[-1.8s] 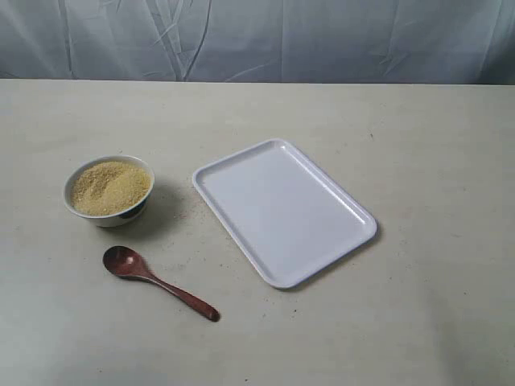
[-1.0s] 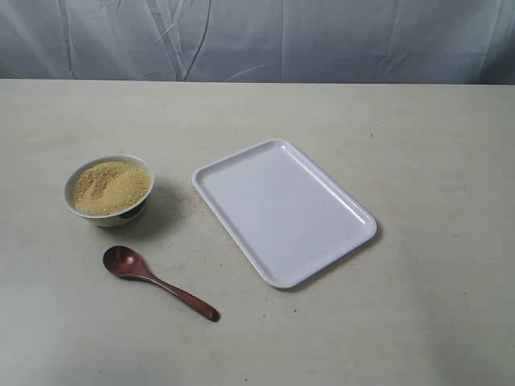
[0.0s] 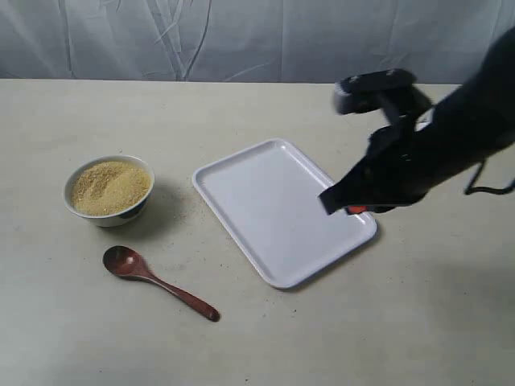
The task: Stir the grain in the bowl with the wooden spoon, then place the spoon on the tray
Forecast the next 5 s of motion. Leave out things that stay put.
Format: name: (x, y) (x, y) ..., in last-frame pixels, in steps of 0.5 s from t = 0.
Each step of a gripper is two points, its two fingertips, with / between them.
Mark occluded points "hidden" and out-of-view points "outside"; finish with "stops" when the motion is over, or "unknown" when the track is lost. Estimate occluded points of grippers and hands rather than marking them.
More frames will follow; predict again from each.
wooden spoon: (157, 282) (157, 282) (157, 282) (155, 270) (146, 206) (135, 165) (135, 179) (134, 185) stops
robot's right gripper: (347, 204)/(347, 204) (227, 271)/(227, 271) (163, 297)/(182, 269) (172, 303)/(191, 279) (189, 253)/(196, 241) (169, 173)/(172, 162) (157, 181)/(159, 170) (154, 177)/(163, 147) (81, 194)/(87, 192) (129, 151)/(129, 151) (163, 160)/(163, 160)

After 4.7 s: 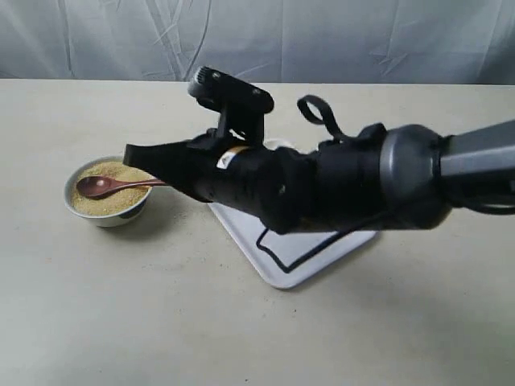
wooden spoon: (134, 185) (134, 185) (134, 185) (133, 184) (134, 176) (142, 151) (138, 128) (145, 137) (124, 156) (124, 160) (125, 165)
robot's right gripper: (174, 163)/(174, 163) (167, 178)/(167, 178) (164, 178)/(179, 202) (161, 171)/(173, 196) (171, 163)/(174, 171) (181, 129)/(183, 134) (142, 98)/(149, 99) (134, 112)/(142, 110) (114, 129)/(121, 128) (98, 103)/(106, 101) (113, 143)/(120, 141)

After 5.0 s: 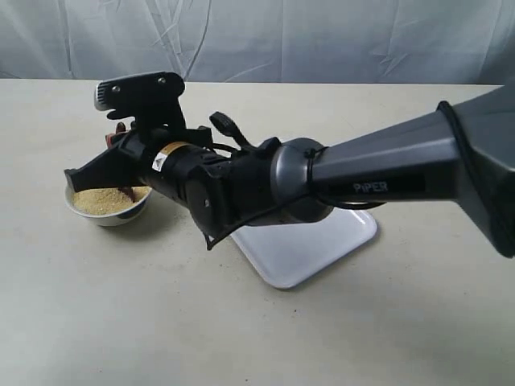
wooden spoon: (125, 165) (112, 147) (104, 161) (124, 150) (126, 137) (127, 162) (101, 158) (93, 149) (109, 139) (115, 156) (106, 137)
bowl of grain: (109, 191) (109, 191) (109, 191) (109, 191) (109, 191) (109, 191) (109, 191) (112, 188) (118, 184) stops
robot's right gripper: (113, 143)/(120, 141) (103, 125)/(110, 122) (88, 132)/(95, 130) (113, 122)/(120, 120) (113, 109)/(120, 107) (111, 137)/(118, 135) (88, 116)/(96, 113) (81, 152)/(88, 149) (89, 91)/(97, 88) (114, 134)/(121, 131) (89, 104)/(96, 101)

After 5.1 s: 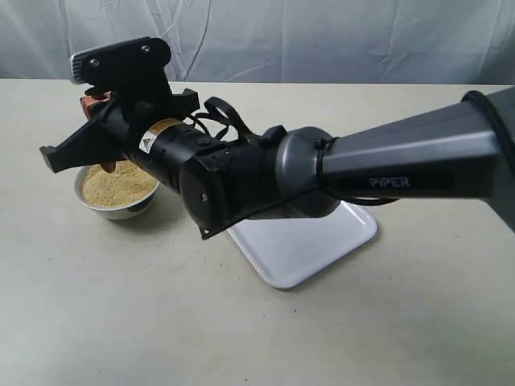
wooden spoon: (103, 132) (118, 155) (118, 147) (111, 143) (103, 139) (101, 118) (101, 92) (256, 148) (295, 196) (291, 210) (291, 210)
robot's right gripper: (87, 106)/(94, 103) (101, 138)/(108, 135) (107, 96)/(114, 93) (115, 133)/(122, 131) (86, 113)/(94, 110) (101, 139)/(108, 136) (92, 54)/(101, 53) (262, 103)/(268, 102) (259, 167)/(265, 165) (248, 171)/(271, 164) (326, 151)/(328, 151)

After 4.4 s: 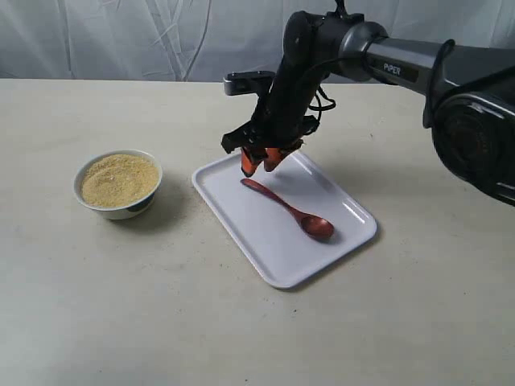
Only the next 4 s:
robot's right gripper: (245, 172)/(268, 165) (299, 148)/(300, 147) (452, 156)/(455, 155) outside outside outside outside outside outside

